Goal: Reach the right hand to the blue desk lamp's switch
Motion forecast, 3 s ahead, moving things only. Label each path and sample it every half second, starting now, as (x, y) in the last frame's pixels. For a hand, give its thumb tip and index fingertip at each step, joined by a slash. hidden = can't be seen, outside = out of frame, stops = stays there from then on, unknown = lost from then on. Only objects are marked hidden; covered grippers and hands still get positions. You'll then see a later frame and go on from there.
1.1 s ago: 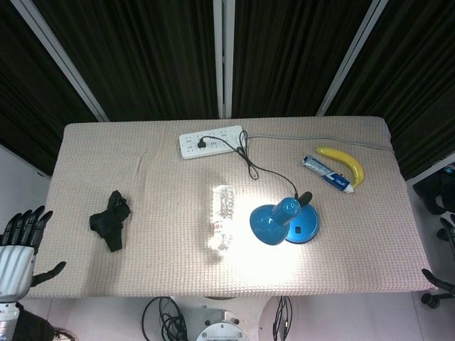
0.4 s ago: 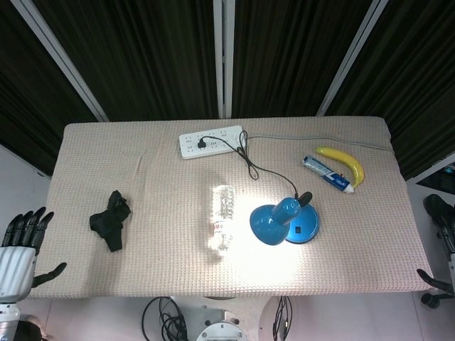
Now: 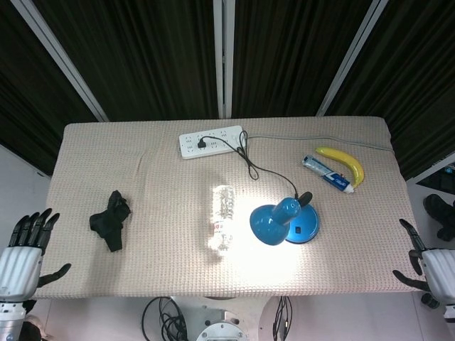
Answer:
left hand: (70, 265)/(58, 214) (66, 266)/(53, 215) (63, 265)/(50, 214) (63, 265)/(50, 214) stops
right hand: (394, 271)/(400, 220) (354, 255)/(340, 225) (318, 252)/(302, 227) (314, 251)/(297, 227) (314, 251)/(296, 228) (319, 247)/(302, 224) (326, 244)/(311, 216)

